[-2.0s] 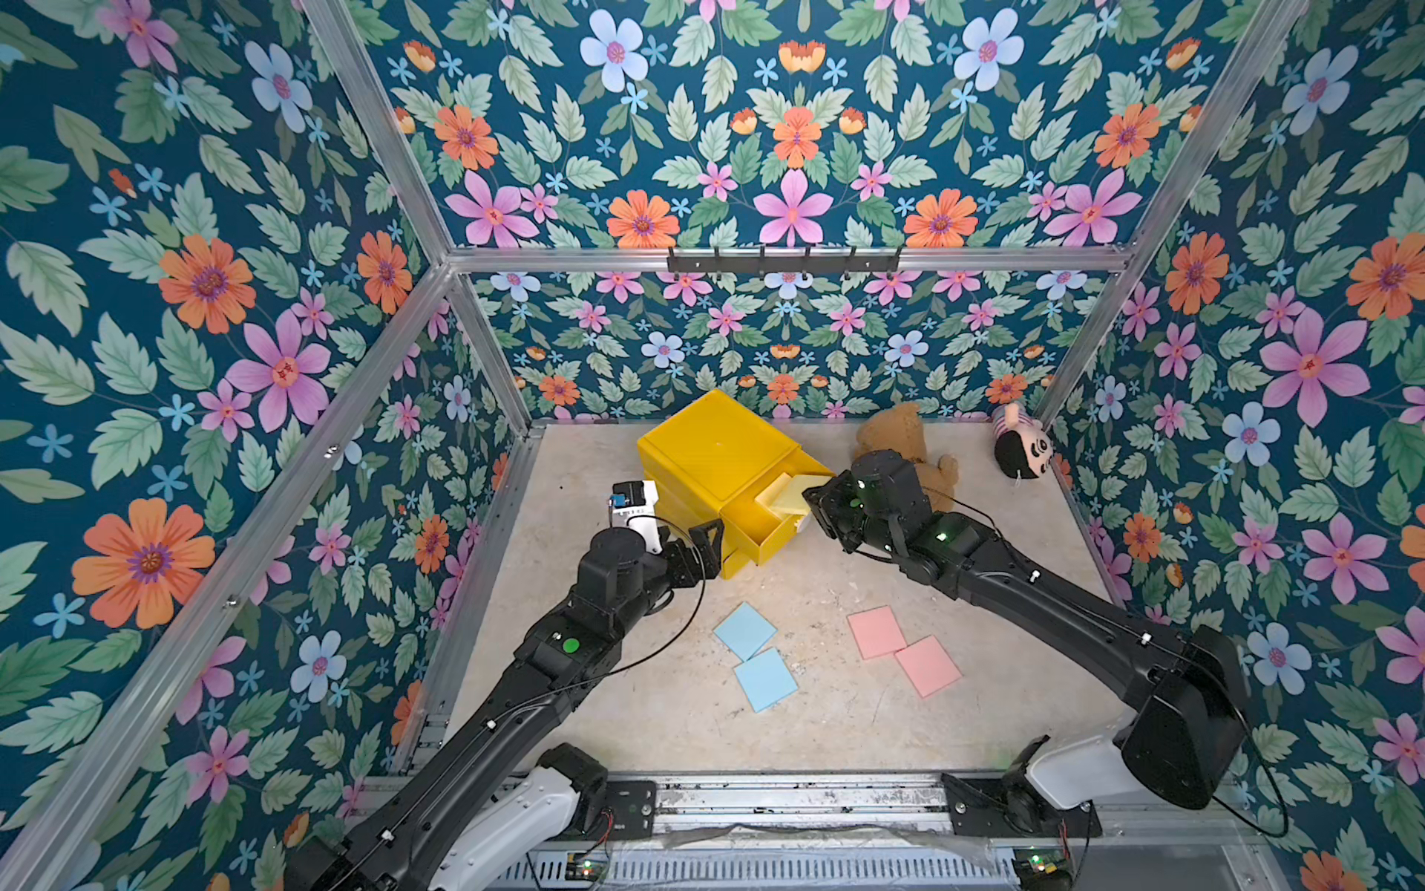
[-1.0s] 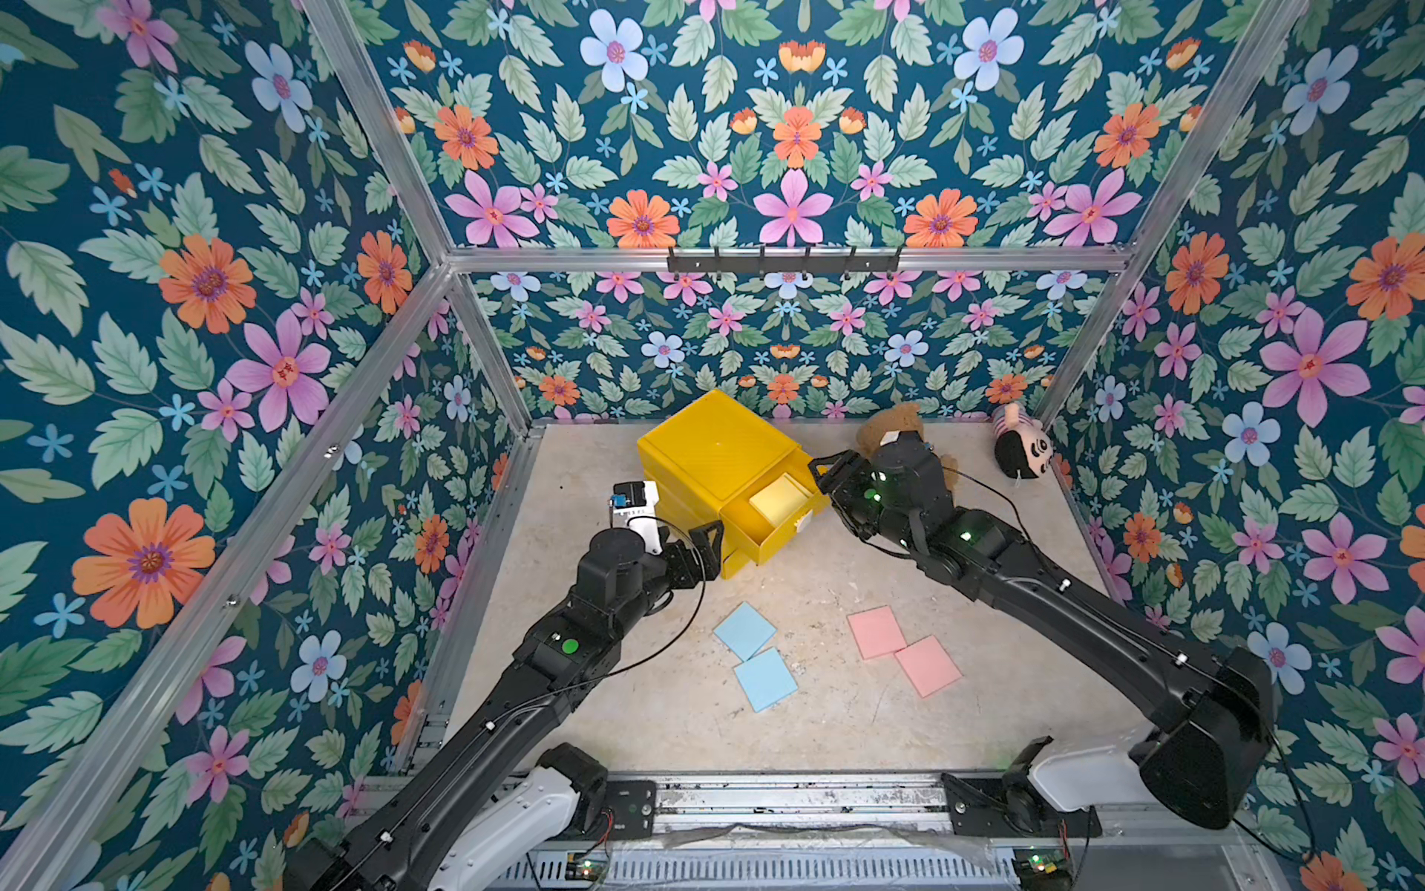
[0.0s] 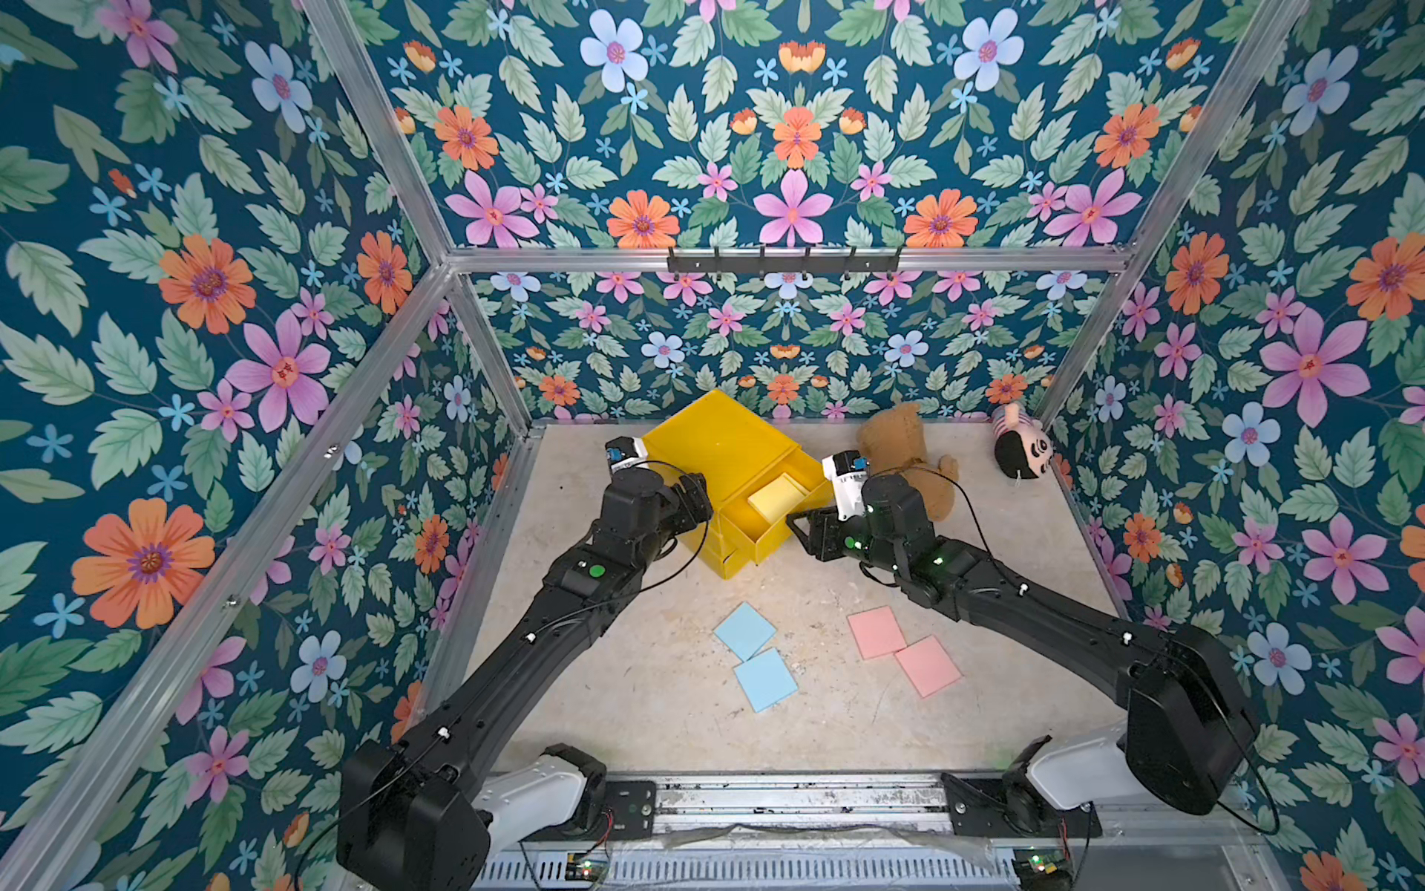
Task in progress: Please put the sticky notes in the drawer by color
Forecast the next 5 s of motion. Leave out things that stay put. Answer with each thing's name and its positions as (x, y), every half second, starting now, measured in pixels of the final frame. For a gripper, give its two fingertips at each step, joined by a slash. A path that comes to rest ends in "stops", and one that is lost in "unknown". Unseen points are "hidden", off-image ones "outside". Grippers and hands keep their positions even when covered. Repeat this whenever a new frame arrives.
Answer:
yellow drawer: (770, 499) (756, 488) (742, 477) (728, 466) stops
yellow drawer: (728, 492) (728, 492) (728, 492) (728, 492) (728, 492) (725, 491) (723, 489) (722, 488) (730, 495) (755, 512) (766, 519)
robot's left gripper: (654, 496)/(702, 478) (661, 497)/(700, 482) (662, 500)/(700, 486) (660, 473)/(718, 467) (672, 458)/(727, 475) (687, 481)/(726, 496) stops
robot's right gripper: (787, 519)/(807, 515) (767, 505)/(787, 500) (749, 495)/(769, 489) (775, 526)/(808, 513) (768, 522)/(796, 505) (746, 510)/(771, 492) (745, 509)/(764, 494) (748, 512)/(763, 500) (759, 521)/(775, 509) (781, 538)/(798, 526) (790, 544)/(806, 533)

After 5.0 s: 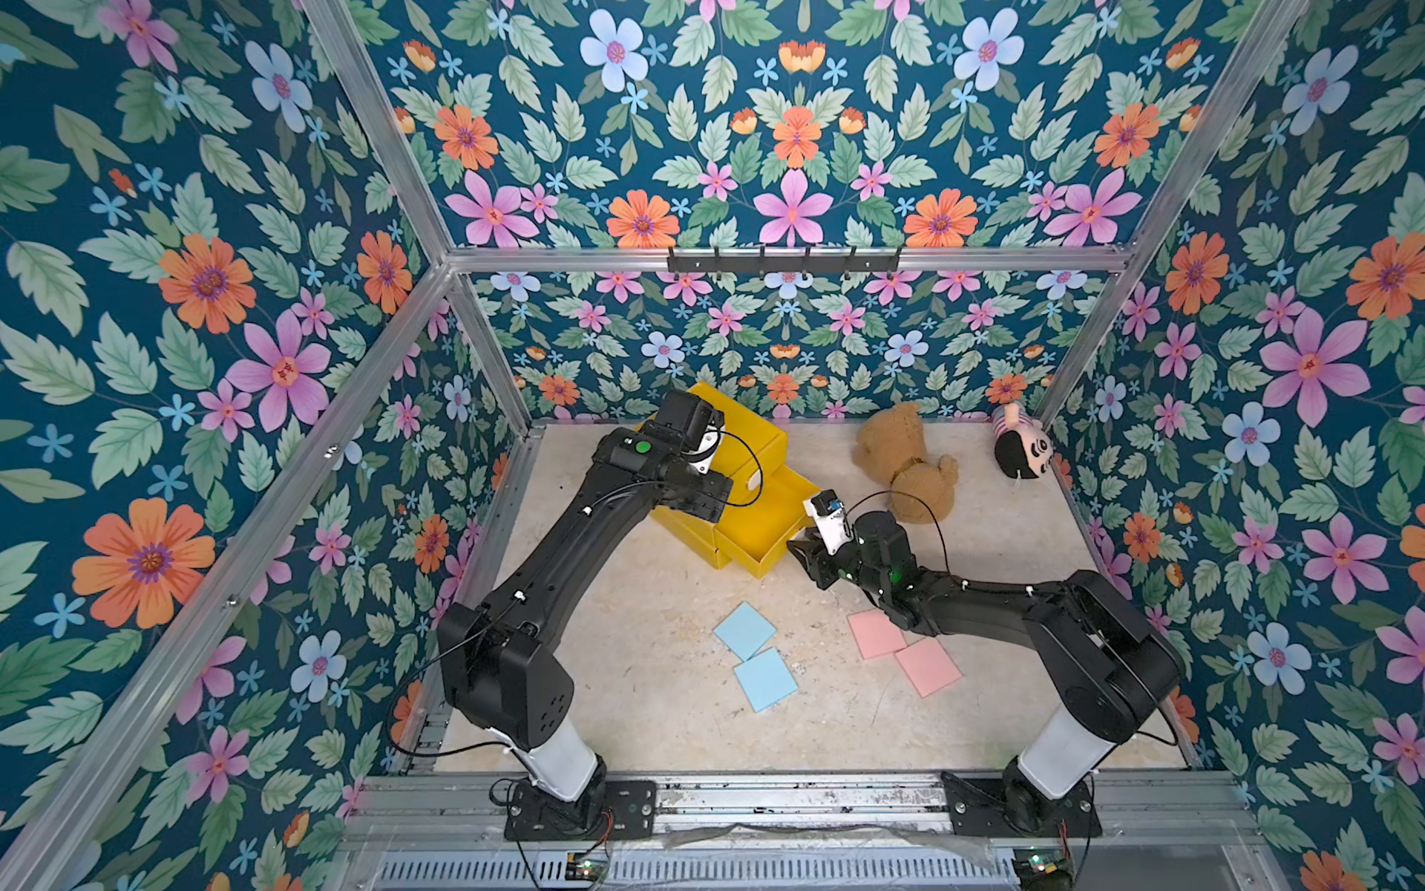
pink sticky note: (877, 633) (877, 633) (877, 633) hidden hidden hidden (872, 605) (877, 590) (877, 588) (871, 578) (837, 550)
robot's left gripper: (683, 489)/(722, 504) (678, 485)/(724, 501) (680, 541)/(733, 547) (686, 576)/(735, 579) (686, 575)/(735, 578) (703, 579)/(750, 581) (790, 593)/(834, 579) (834, 578)/(863, 561) (871, 585)/(888, 576) (871, 573)/(875, 571) (821, 528)/(825, 527)
robot's right gripper: (790, 544)/(806, 533) (806, 558)/(845, 536) (863, 601)/(915, 603) (852, 627)/(902, 622) (854, 623)/(890, 620) (856, 618)/(893, 615) (847, 599)/(882, 591) (850, 591)/(882, 579) (849, 592)/(880, 579) (850, 591)/(882, 578) (885, 567)/(907, 560)

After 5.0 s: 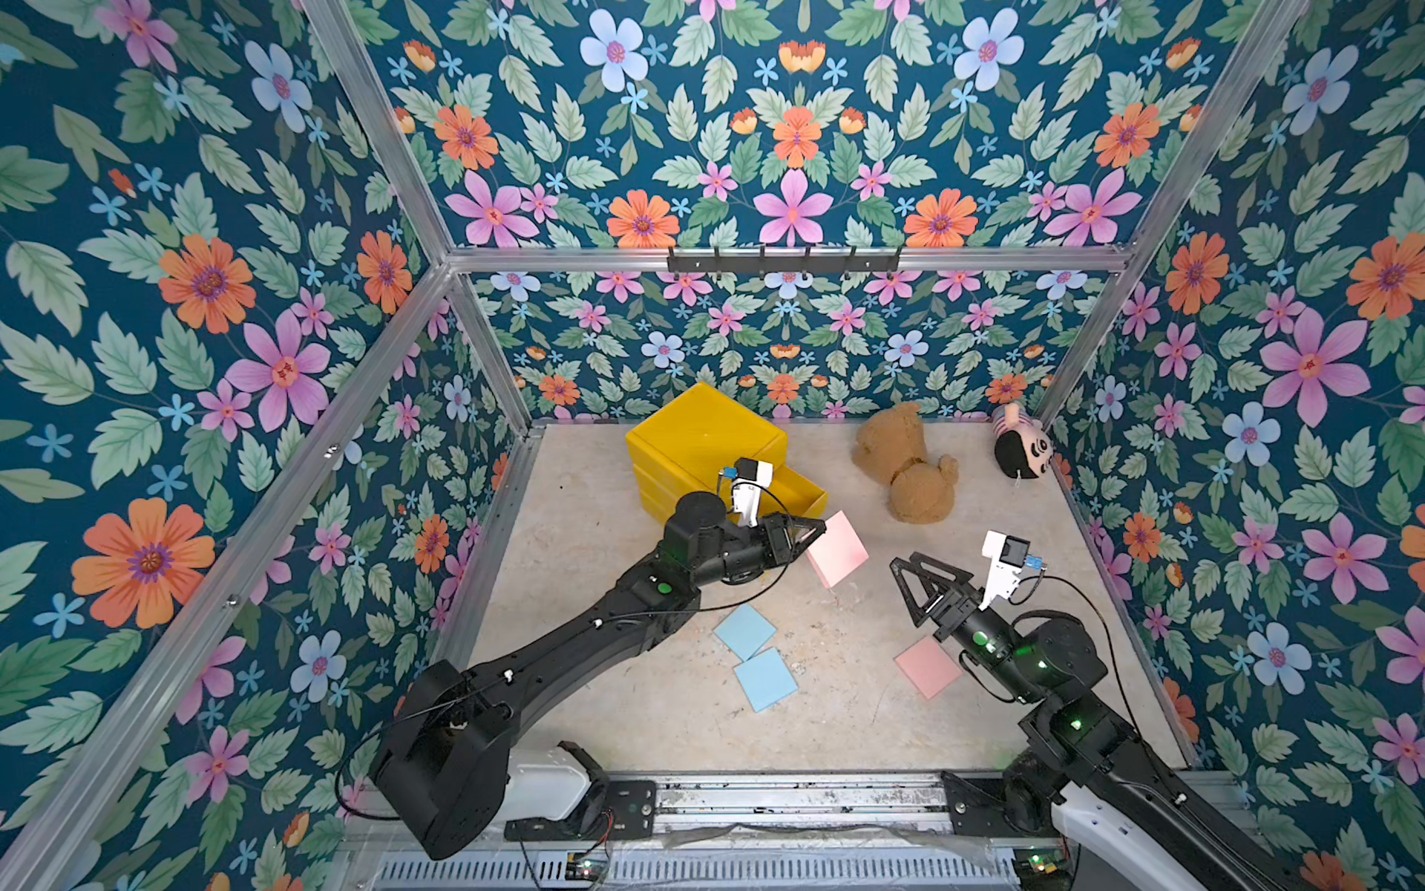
pink sticky note: (835, 548) (853, 544) (859, 548) (838, 521) (809, 510) (777, 507) (769, 518) stops
pink sticky note: (926, 666) (926, 666) (926, 666) (926, 666) (926, 666) (926, 666) (926, 666) (926, 666) (921, 665) (905, 663) (871, 659)
robot's left gripper: (820, 526)/(823, 524) (838, 516)/(839, 516) (845, 518)/(846, 518) (765, 490)/(796, 495) (668, 518)/(724, 521) (664, 522)/(721, 527) (664, 523)/(721, 528) (692, 523)/(746, 532) (722, 521)/(775, 536) (723, 520)/(776, 536) (732, 536)/(786, 554)
robot's right gripper: (890, 563)/(907, 558) (893, 555)/(880, 546) (884, 554)/(880, 551) (866, 525)/(866, 527) (821, 492)/(823, 496) (782, 495)/(785, 499) (782, 479)/(797, 497) (876, 532)/(909, 560) (927, 639)/(974, 680) (895, 632)/(931, 665) (851, 632)/(905, 649)

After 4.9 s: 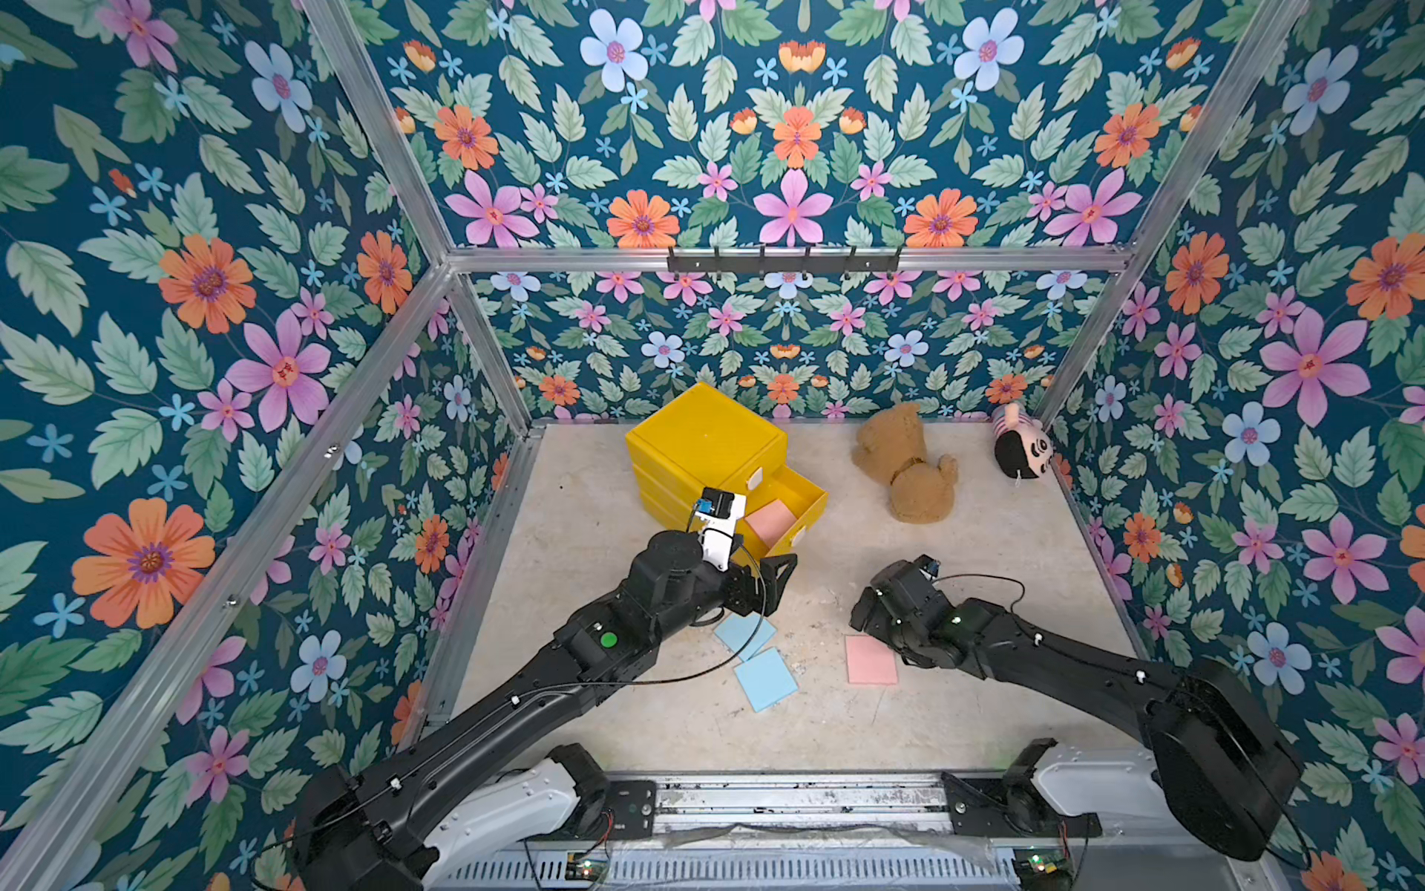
pink sticky note: (871, 659) hidden hidden hidden hidden hidden (848, 613) (850, 600) (848, 599) (834, 591) (819, 581)
robot's left gripper: (741, 538)/(793, 557) (721, 533)/(777, 550) (721, 534)/(777, 551) (721, 536)/(778, 548) (719, 539)/(775, 550) (719, 542)/(775, 550) (774, 569)/(822, 561) (818, 583)/(853, 576) (841, 588)/(856, 584) (840, 585)/(846, 584) (807, 561)/(811, 559)
robot's right gripper: (854, 614)/(899, 639) (847, 659)/(903, 667) (850, 656)/(898, 664) (849, 656)/(896, 663) (844, 656)/(892, 662) (844, 650)/(889, 656) (832, 623)/(874, 624) (827, 608)/(866, 606) (828, 605)/(866, 603) (827, 604)/(865, 602) (846, 585)/(871, 589)

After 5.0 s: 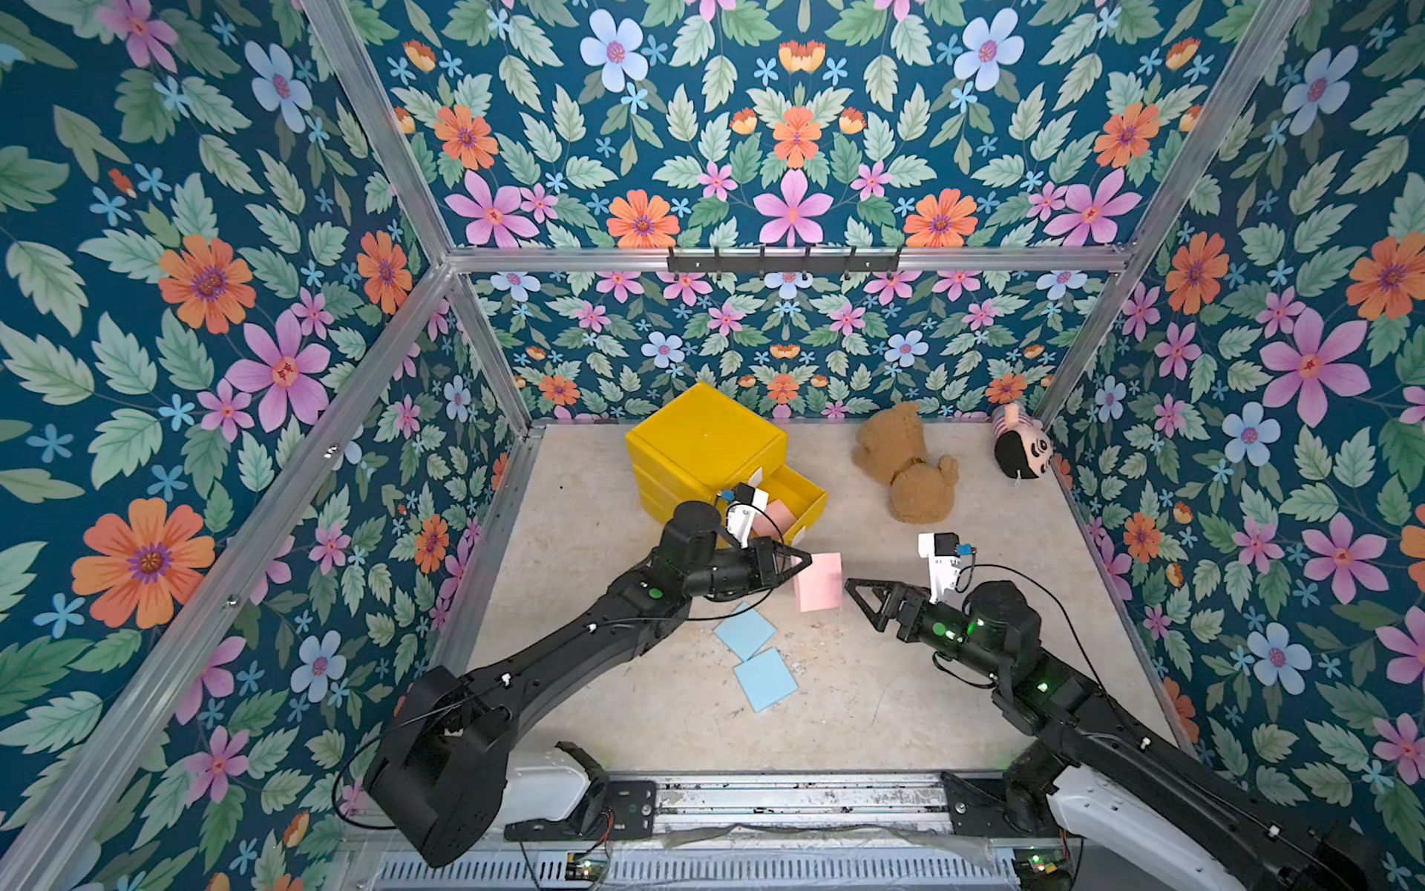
pink sticky note: (819, 581) (833, 570) (839, 568) (839, 568) (848, 528) (810, 502) (782, 496) (766, 498) stops
robot's left gripper: (807, 561)/(812, 559) (817, 546)/(819, 545) (823, 540)/(824, 539) (822, 541)/(823, 540) (738, 504)/(765, 502) (665, 524)/(716, 521) (663, 530)/(715, 528) (662, 535)/(714, 534) (660, 534)/(712, 534) (665, 517)/(717, 515) (654, 492)/(700, 480)
robot's right gripper: (846, 585)/(871, 589) (862, 591)/(851, 584) (868, 590)/(860, 584) (864, 583)/(863, 582) (868, 545)/(868, 547) (824, 505)/(826, 509) (794, 493)/(797, 497) (776, 489)/(779, 493) (780, 475)/(792, 488) (831, 533)/(849, 545) (815, 538)/(825, 541)

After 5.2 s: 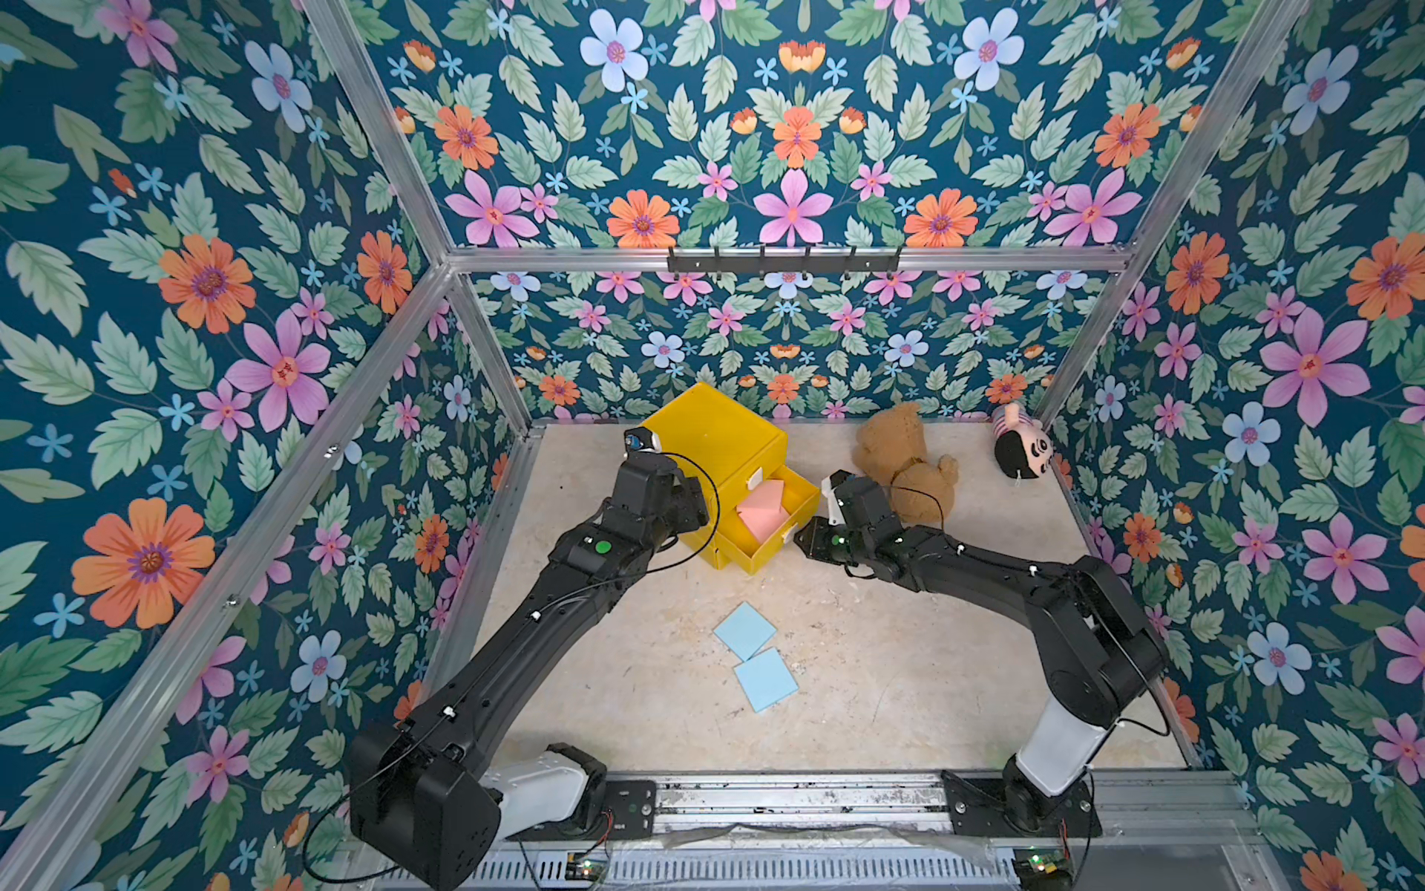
yellow drawer: (759, 515) (730, 495) (721, 488) stops
yellow drawer: (719, 510) (719, 510) (719, 510) (719, 510) (719, 510) (718, 510) (715, 510) (725, 521) (749, 541) stops
robot's left gripper: (656, 497)/(699, 488) (652, 495)/(696, 486) (655, 490)/(701, 482) (673, 446)/(713, 443) (676, 460)/(705, 458) (677, 459)/(701, 456) (676, 461)/(699, 457) (675, 461)/(698, 457) (674, 462)/(697, 458) (673, 462)/(699, 458) (637, 483)/(694, 474)
robot's right gripper: (794, 537)/(803, 539) (765, 520)/(773, 522) (758, 519)/(765, 520) (767, 555)/(791, 547) (750, 544)/(772, 530) (738, 531)/(756, 524) (740, 529)/(754, 525) (753, 542)/(766, 537) (775, 568)/(789, 563) (781, 577)/(806, 566) (729, 636)/(771, 609)

